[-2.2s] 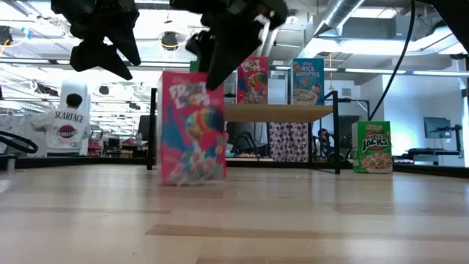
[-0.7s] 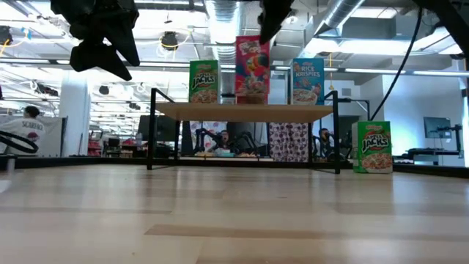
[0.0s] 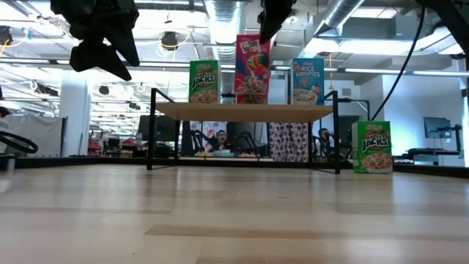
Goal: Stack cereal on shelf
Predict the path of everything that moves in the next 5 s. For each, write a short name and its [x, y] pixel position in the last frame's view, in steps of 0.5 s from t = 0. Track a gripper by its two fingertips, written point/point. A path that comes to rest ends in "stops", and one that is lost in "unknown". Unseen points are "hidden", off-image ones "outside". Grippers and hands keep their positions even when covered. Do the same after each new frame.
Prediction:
robot's right gripper: [260, 48]/[258, 52] [257, 47]/[256, 52] [258, 49]/[257, 53] [259, 49]/[257, 53] [259, 49]/[257, 54] [259, 49]/[257, 53] [260, 50]/[259, 54] [265, 46]/[263, 52] [266, 54]/[264, 62] [261, 56]/[259, 62] [259, 48]/[258, 54]

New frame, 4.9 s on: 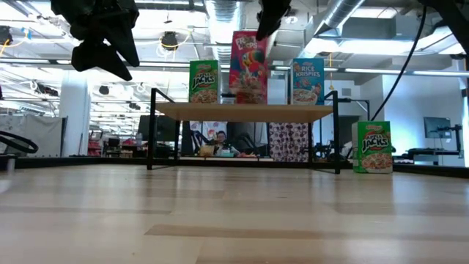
red Froot Loops box: [248, 62] [252, 78] [251, 78] [253, 78] stops
robot's right gripper: [257, 45]/[255, 51] [259, 63]/[259, 67] [258, 62]/[256, 66] [260, 65]/[258, 67] stops

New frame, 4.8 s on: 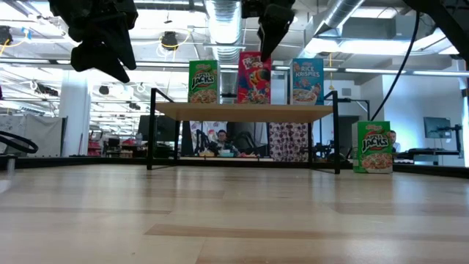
robot's left gripper: [129, 80]/[134, 69] [129, 80]/[134, 69] [129, 80]/[134, 69] [129, 80]/[134, 69] [129, 80]/[134, 69] [129, 80]/[134, 68] [129, 80]/[134, 69] [129, 80]/[134, 68] [125, 80]/[129, 67] [104, 68]/[101, 48] outside
robot's right gripper: [262, 66]/[260, 68] [262, 66]/[260, 68] [268, 67]/[265, 69] [274, 57]/[272, 60] [279, 31]/[278, 39] outside/[284, 10] outside/[331, 14] outside/[352, 15] outside/[346, 13] outside/[346, 12] outside/[339, 9]

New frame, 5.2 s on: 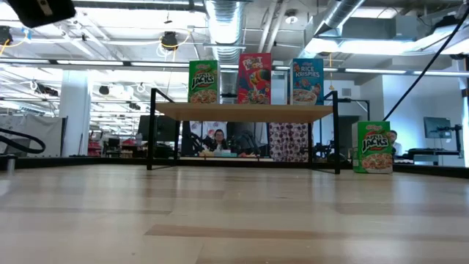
robot's right gripper: outside/[335, 7] outside/[331, 4] outside/[329, 4] outside/[327, 9] outside/[327, 9] stops

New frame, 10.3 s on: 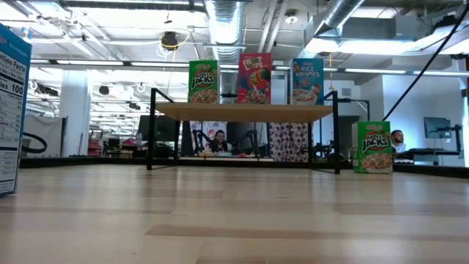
blue Rice Krispies box: [2, 110] [52, 114] [133, 119] [177, 122] [188, 122] stops
robot's left gripper: outside outside [103, 95]/[101, 94] [153, 84]/[151, 82] [128, 55]/[126, 53] [138, 51]/[136, 50] [140, 52]/[138, 51] [125, 37]/[123, 35] [119, 35]/[116, 33] outside outside
robot's right gripper: outside/[323, 7] outside/[323, 7] outside/[324, 7] outside/[324, 7] outside/[325, 6] outside outside outside/[295, 21] outside/[238, 30] [220, 1]/[221, 45] [199, 19]/[206, 57]

